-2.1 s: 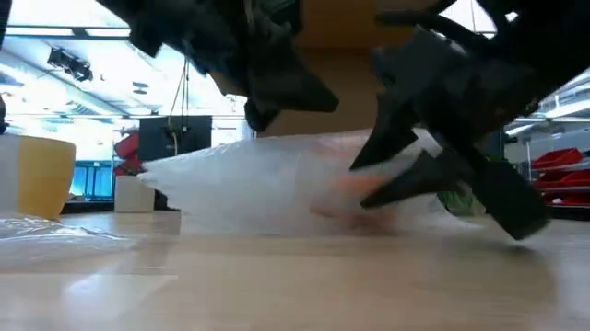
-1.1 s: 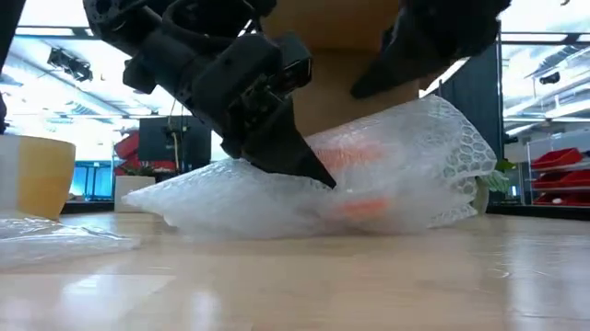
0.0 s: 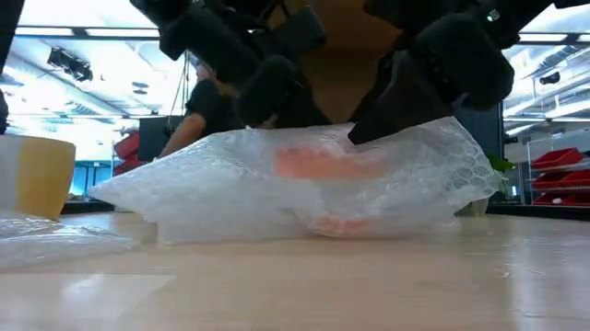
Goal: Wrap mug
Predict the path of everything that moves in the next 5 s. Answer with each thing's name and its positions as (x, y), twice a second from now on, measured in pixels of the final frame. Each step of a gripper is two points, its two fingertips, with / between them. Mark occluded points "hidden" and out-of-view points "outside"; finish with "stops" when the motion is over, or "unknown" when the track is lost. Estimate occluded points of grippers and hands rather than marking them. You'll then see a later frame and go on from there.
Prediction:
orange mug: (332, 188) (328, 188) (326, 186) (328, 186) (341, 186) (352, 184) (359, 183) (366, 182) (356, 181) (342, 180) (327, 81)
bubble wrap sheet: (312, 182) (316, 179) (316, 177) (311, 176) (273, 181) (250, 184) (252, 185) (253, 186) (268, 181) (287, 176) (259, 99)
clear plastic sheet: (51, 239) (51, 239) (51, 239) (51, 239) (40, 243) (32, 247) stops
left gripper: (337, 138)/(342, 133) (333, 138)/(338, 133) (346, 113)/(350, 107) (336, 118)/(341, 113) (303, 124)/(309, 119) (275, 121)/(282, 116) (250, 127)/(257, 122) (224, 132)/(233, 128) (221, 149)/(230, 144) (224, 169)/(232, 163) outside
right gripper: (354, 143)/(348, 135) (372, 111)/(367, 104) (386, 85)/(380, 77) (425, 150)/(410, 144) (477, 147)/(463, 142) (474, 112)/(466, 106) (439, 112)/(431, 106) (403, 111)/(396, 105) (369, 119)/(363, 112) (336, 129)/(331, 121) outside

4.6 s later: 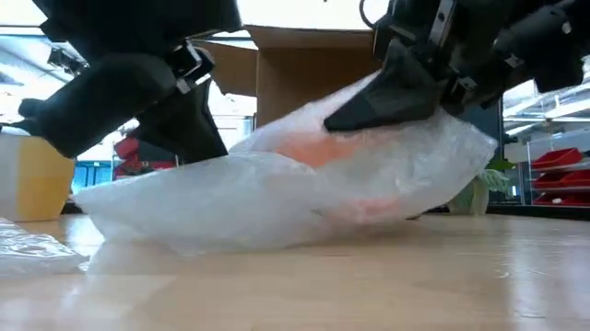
orange mug: (339, 180) (324, 57) hidden hidden (466, 2) hidden hidden hidden hidden hidden (485, 71)
bubble wrap sheet: (290, 175) (251, 79) (242, 23) (257, 28) (277, 87) (352, 61) (403, 67) (438, 95) (440, 108) (422, 112) (419, 121)
left gripper: (224, 173)/(232, 167) outside outside outside outside outside outside outside outside outside (370, 28)/(377, 20)
right gripper: (329, 131)/(324, 122) outside outside outside outside outside outside outside outside outside (531, 53)/(524, 45)

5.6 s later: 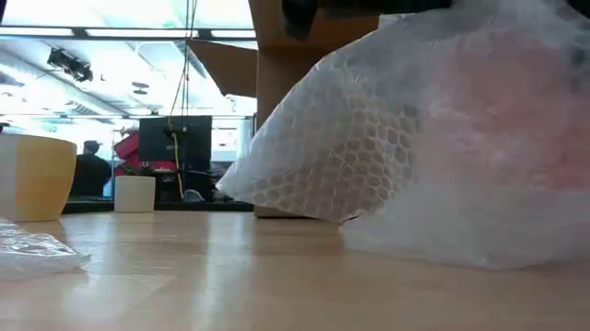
orange mug: (509, 115) (518, 112) (537, 125) (527, 138) (430, 154) (307, 163) (338, 165) (365, 167) (340, 181) (321, 184) (320, 184)
bubble wrap sheet: (447, 138) (438, 131) (438, 140) (433, 140) (426, 129) (300, 131) (342, 141) (384, 146) (384, 158) stops
left gripper: (456, 20)/(461, 13) (452, 14)/(456, 7) (475, 23)/(479, 15) (466, 22)/(471, 11) (435, 13)/(441, 5) (271, 38)/(277, 26) (366, 52)/(371, 45) (416, 63)/(421, 55) (416, 100)/(421, 93) (413, 113)/(421, 103) (409, 79)/(417, 68)
right gripper: (581, 72)/(573, 60) (586, 32)/(579, 23) outside outside (498, 108)/(489, 101) (317, 115)/(309, 109) (414, 115)/(403, 107) (556, 124)/(547, 113) outside outside outside

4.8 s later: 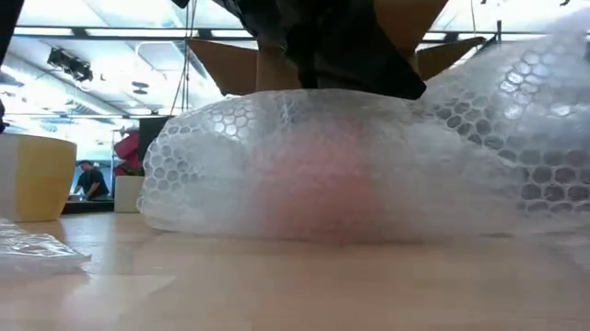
orange mug: (320, 184) (319, 184) (317, 180) (316, 177) (316, 174) (317, 172) (324, 176) (317, 182) (321, 182) (299, 182) (313, 175)
bubble wrap sheet: (383, 156) (378, 162) (352, 165) (336, 167) (336, 165) (339, 164) (350, 167) (352, 180) (354, 179) (351, 189) (335, 173)
left gripper: (417, 99)/(425, 88) (398, 48)/(406, 39) (319, 104)/(328, 95) (274, 142)/(283, 133) (278, 153)/(287, 145) (281, 161)/(290, 154) (281, 161)/(290, 154) (284, 161)/(293, 154) (285, 161)/(295, 154) (290, 160)/(299, 154) (283, 161)/(292, 154)
right gripper: outside (475, 108)/(467, 102) (440, 132)/(433, 124) (409, 142)/(402, 132) (382, 130)/(375, 117) (370, 118)/(362, 105) (410, 113)/(405, 104) (386, 86)/(381, 79) (419, 108)/(411, 99) (366, 169)/(346, 135) (360, 154)/(346, 127)

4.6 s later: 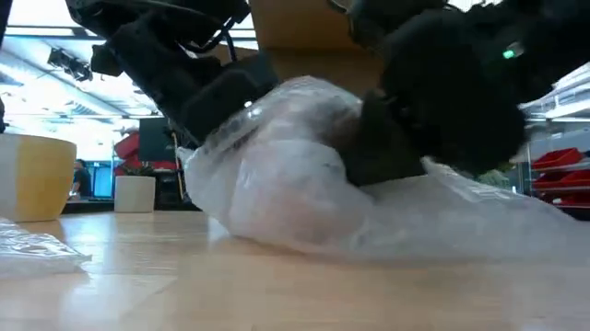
orange mug: (293, 182) (318, 173) (331, 170) (336, 172) (334, 173) (309, 174) (319, 172) (347, 172) (360, 178) (364, 179) (363, 174)
bubble wrap sheet: (350, 191) (331, 169) (326, 161) (332, 162) (333, 163) (315, 162) (304, 162) (327, 156) (346, 158) (355, 160) (351, 159)
left gripper: (291, 160)/(300, 154) (281, 161)/(290, 154) (276, 161)/(285, 154) (275, 161)/(284, 153) (276, 160)/(284, 153) (280, 160)/(289, 153) (272, 161)/(280, 154) (252, 158)/(261, 152) (252, 158)/(261, 152) (246, 158)/(261, 152) (250, 166)/(262, 159)
right gripper: (350, 182)/(327, 143) (362, 147)/(350, 123) (399, 143)/(391, 125) (453, 158)/(444, 143) (480, 169)/(469, 151) (399, 157)/(381, 126) (363, 145)/(353, 120) (406, 120)/(397, 106) (475, 33)/(464, 29) (391, 63)/(383, 52) (399, 83)/(390, 68)

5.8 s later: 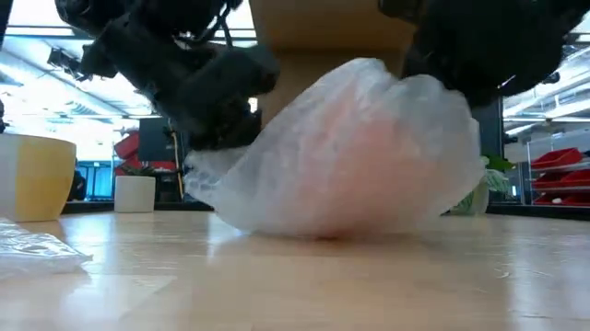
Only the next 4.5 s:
orange mug: (362, 166) (378, 175) (339, 178) (346, 164) (419, 146) (449, 147) (441, 158) (444, 166) (443, 168) (437, 177)
bubble wrap sheet: (346, 158) (364, 167) (323, 175) (321, 166) (388, 151) (431, 149) (433, 159) (440, 165) (452, 165) (456, 174)
left gripper: (255, 177)/(265, 171) (254, 181)/(263, 175) (242, 173)/(251, 167) (240, 177)/(249, 171) (248, 192)/(256, 185) (308, 138)/(315, 130) (365, 118)/(370, 110) (390, 150)/(396, 140) (387, 153)/(392, 144) (388, 156)/(394, 147)
right gripper: (413, 115)/(401, 92) (454, 125)/(439, 97) (404, 143)/(395, 124) (397, 121)/(389, 106) (465, 70)/(453, 59) (492, 67)/(478, 59) (479, 94)/(464, 83) (482, 100)/(465, 87) (494, 69)/(484, 60) (506, 116)/(489, 92)

